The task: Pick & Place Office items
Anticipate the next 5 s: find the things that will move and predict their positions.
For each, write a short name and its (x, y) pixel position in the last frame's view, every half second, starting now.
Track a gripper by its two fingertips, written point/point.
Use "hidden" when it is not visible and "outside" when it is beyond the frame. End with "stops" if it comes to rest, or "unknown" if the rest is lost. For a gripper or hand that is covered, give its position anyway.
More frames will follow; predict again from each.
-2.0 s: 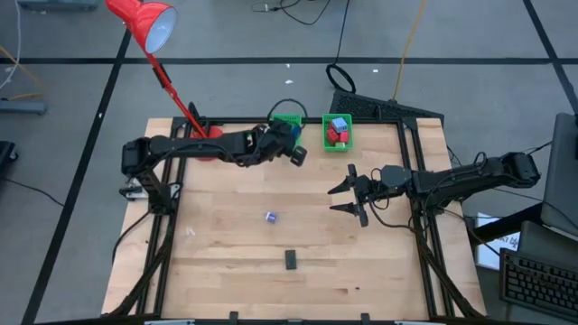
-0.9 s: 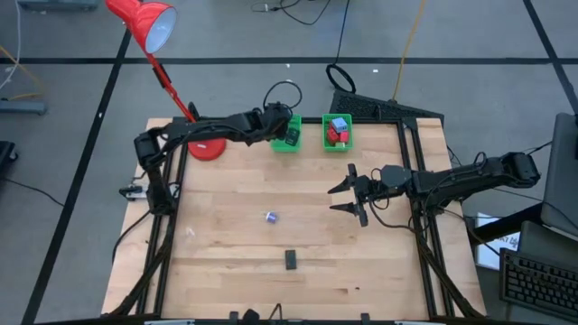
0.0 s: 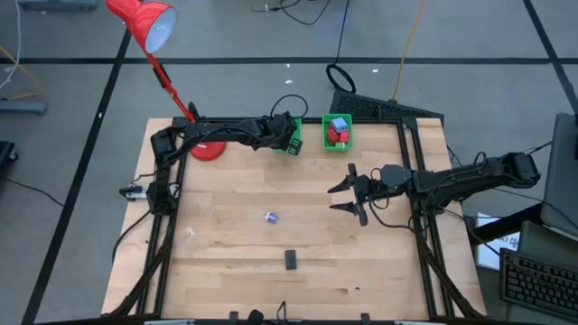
robot's left gripper: (283, 139)/(285, 140) (281, 139)/(288, 142) (286, 135)/(294, 141) (299, 185)/(303, 193) (294, 241)/(296, 250) (294, 252)/(297, 262) (292, 250)/(297, 266) (293, 250)/(297, 266) (292, 249)/(297, 265) (290, 257)/(294, 273) (288, 261)/(292, 277)

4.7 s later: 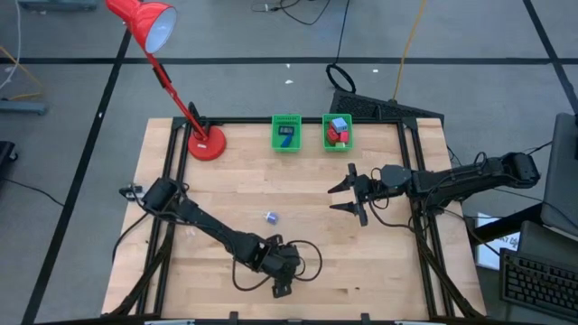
black rectangular eraser: hidden (289, 259) (288, 259) (286, 258) (285, 258) (285, 258) (286, 256) (282, 236) (281, 219) (284, 192) (281, 156)
robot's left gripper: (291, 260)/(294, 277) (277, 253)/(282, 269) (263, 240)/(272, 253) (260, 240)/(273, 250) (258, 242)/(271, 251) (260, 243)/(270, 250) (264, 239)/(271, 245) (269, 231)/(275, 238) (274, 221)/(278, 230) (283, 192)/(285, 201) (280, 155)/(283, 161)
robot's right gripper: (330, 205)/(328, 193) (330, 205)/(328, 193) (330, 205)/(328, 193) (330, 205)/(328, 193) (330, 205)/(328, 193) (330, 205)/(328, 193) (330, 206)/(328, 193) (337, 204)/(335, 191) (346, 202)/(344, 189) (345, 196)/(344, 183) (347, 187)/(348, 175)

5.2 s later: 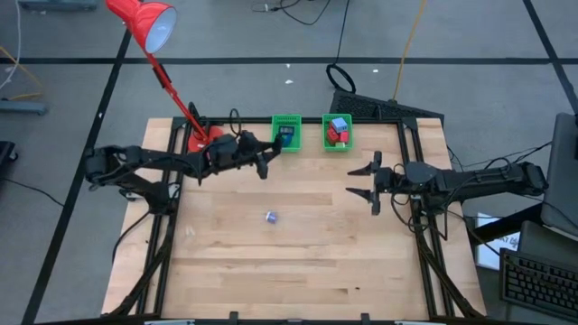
black rectangular eraser: (278, 143) (281, 139) (285, 135) stops
robot's left gripper: (276, 145)/(280, 151) (274, 134)/(279, 139) (281, 132)/(286, 136) (280, 136)/(286, 140) (280, 136)/(287, 141) (286, 142)/(290, 148) (289, 201)/(289, 211) (273, 216)/(275, 223) (262, 207)/(265, 213) (264, 209)/(266, 221) (271, 211)/(272, 227)

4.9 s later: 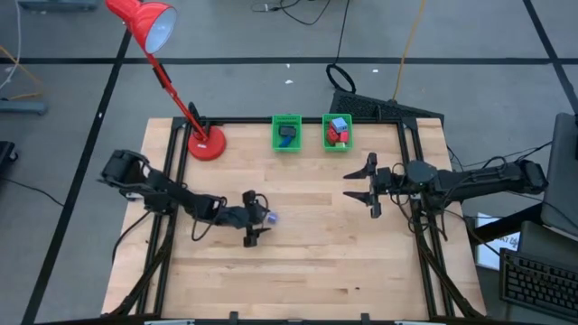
small blue bottle with white cap: (271, 218) (271, 217) (273, 215) (284, 211) (300, 217) (299, 214) (299, 211) (299, 211) (298, 212) (298, 214) (307, 206)
robot's left gripper: (271, 212)/(271, 229) (271, 208)/(272, 222) (272, 211)/(273, 219) (285, 209)/(286, 216) (301, 215)/(301, 222) (303, 213)/(303, 220) (299, 207)/(300, 213) (299, 209)/(299, 215) (298, 210)/(299, 216) (294, 194)/(294, 207) (274, 180)/(275, 197)
robot's right gripper: (344, 192)/(344, 178) (342, 192)/(342, 179) (342, 192)/(342, 179) (331, 196)/(331, 183) (318, 203)/(318, 189) (312, 217)/(312, 202) (307, 219)/(307, 203) (300, 217)/(299, 204) (300, 217)/(299, 210) (300, 218)/(299, 210) (309, 209)/(309, 201)

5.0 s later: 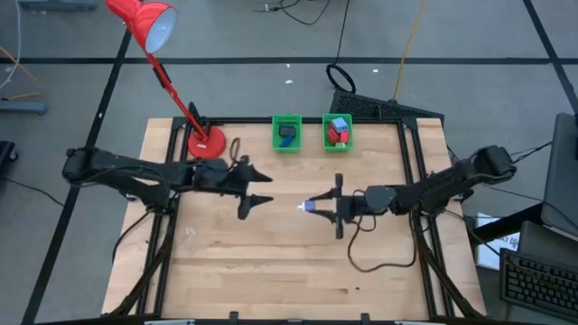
small blue bottle with white cap: (307, 206) (329, 168) (340, 150) (345, 143) stops
robot's left gripper: (274, 180)/(275, 197) (250, 182)/(250, 198) (246, 179)/(248, 193) (246, 178)/(248, 194) (246, 179)/(248, 193) (242, 175)/(243, 191) (233, 173)/(236, 187) (226, 168)/(230, 182) (218, 167)/(223, 181) (214, 166)/(219, 180) (214, 166)/(219, 180)
robot's right gripper: (309, 209)/(309, 201) (330, 169)/(332, 163) (340, 151)/(345, 147) (343, 145)/(348, 141) (342, 143)/(349, 138) (342, 141)/(348, 135) (345, 152)/(351, 145) (356, 167)/(358, 159) (368, 170)/(370, 162) (370, 174)/(373, 166) (363, 175)/(365, 167)

